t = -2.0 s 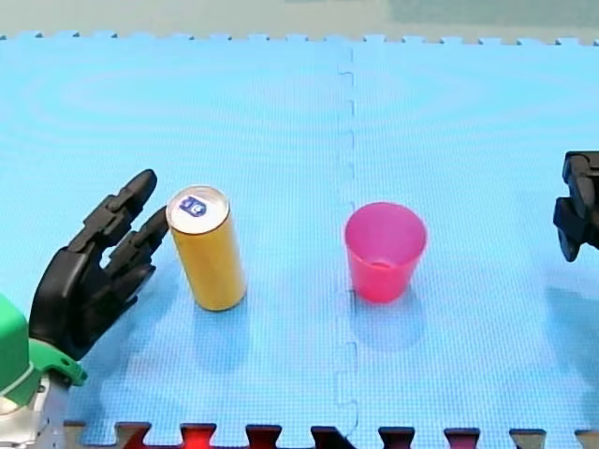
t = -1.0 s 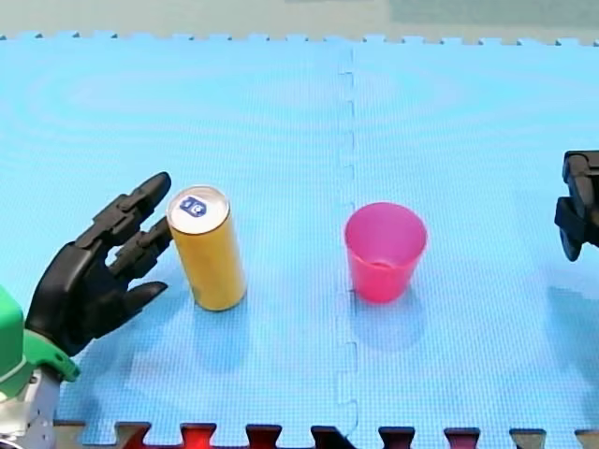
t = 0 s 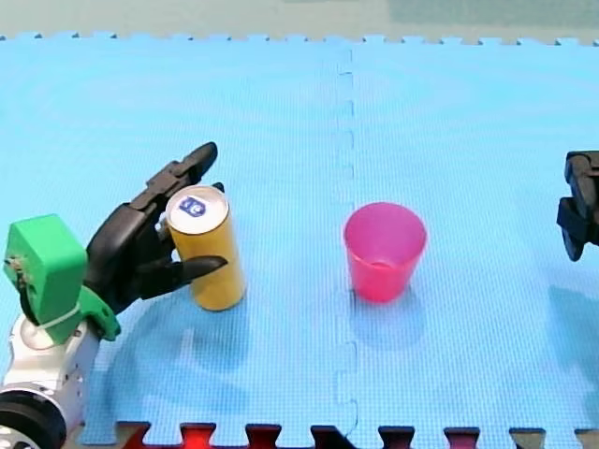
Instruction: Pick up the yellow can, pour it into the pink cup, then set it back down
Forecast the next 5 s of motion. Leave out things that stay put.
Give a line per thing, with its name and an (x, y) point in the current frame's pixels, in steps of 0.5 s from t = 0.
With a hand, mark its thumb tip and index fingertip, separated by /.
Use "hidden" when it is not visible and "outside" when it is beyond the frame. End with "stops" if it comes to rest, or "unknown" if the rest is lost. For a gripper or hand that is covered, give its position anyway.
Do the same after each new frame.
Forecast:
yellow can: (208, 249) (218, 248) (231, 253) (227, 248) (223, 247) (231, 236) (256, 214) (286, 223) (314, 194) (380, 203) (392, 201)
left hand: (226, 261)/(214, 146) (254, 265)/(247, 148) (268, 284)/(270, 168) (270, 280)/(266, 177) (262, 274)/(256, 175) (267, 266)/(260, 166) (279, 242)/(279, 151) (289, 226)/(300, 158) (317, 195)/(331, 128) (320, 175)/(336, 141) (316, 179)/(332, 146)
right hand: (575, 259)/(589, 220) (577, 260)/(591, 221) (577, 261)/(592, 223) (577, 261)/(592, 222) (577, 260)/(592, 222) (572, 260)/(586, 221) (568, 259)/(584, 220) (566, 260)/(582, 221) (560, 260)/(577, 222) stops

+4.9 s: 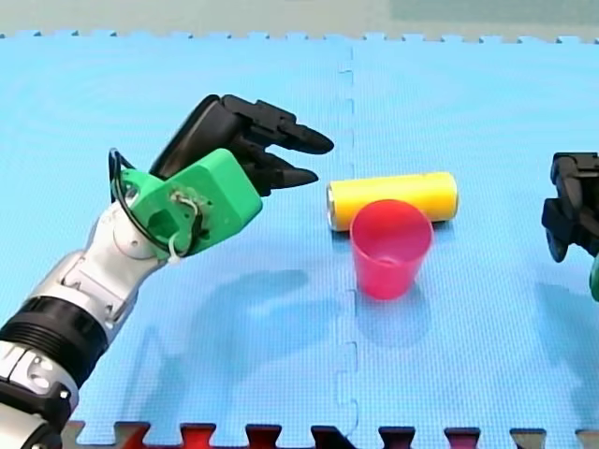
left hand: (316, 179)/(332, 146) (314, 181)/(329, 149) (287, 178)/(293, 124) (228, 179)/(219, 110) (196, 201)/(181, 125) (196, 208)/(181, 129) (195, 208)/(180, 128) (192, 208)/(177, 129) (189, 203)/(172, 125) (183, 201)/(165, 124) (175, 195)/(152, 121)
right hand: (557, 260)/(574, 223) (557, 259)/(574, 222) (556, 261)/(573, 223) (558, 265)/(575, 227) (562, 269)/(580, 231) (565, 268)/(583, 229) (566, 267)/(583, 229) (566, 267)/(583, 228) (571, 264)/(587, 224) (565, 262)/(581, 224) (536, 244)/(555, 206)

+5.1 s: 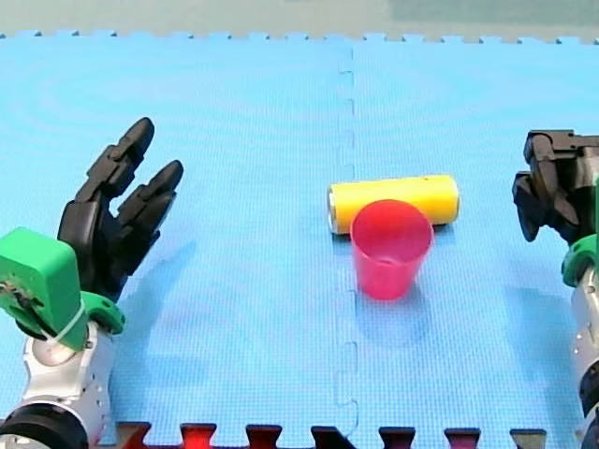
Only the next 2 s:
left hand: (173, 194)/(149, 121) (177, 190)/(150, 120) (174, 180)/(153, 115) (177, 176)/(156, 116) (177, 174)/(157, 115)
right hand: (530, 239)/(548, 201) (515, 235)/(534, 197) (504, 228)/(524, 192) (503, 223)/(521, 187) (502, 220)/(522, 183)

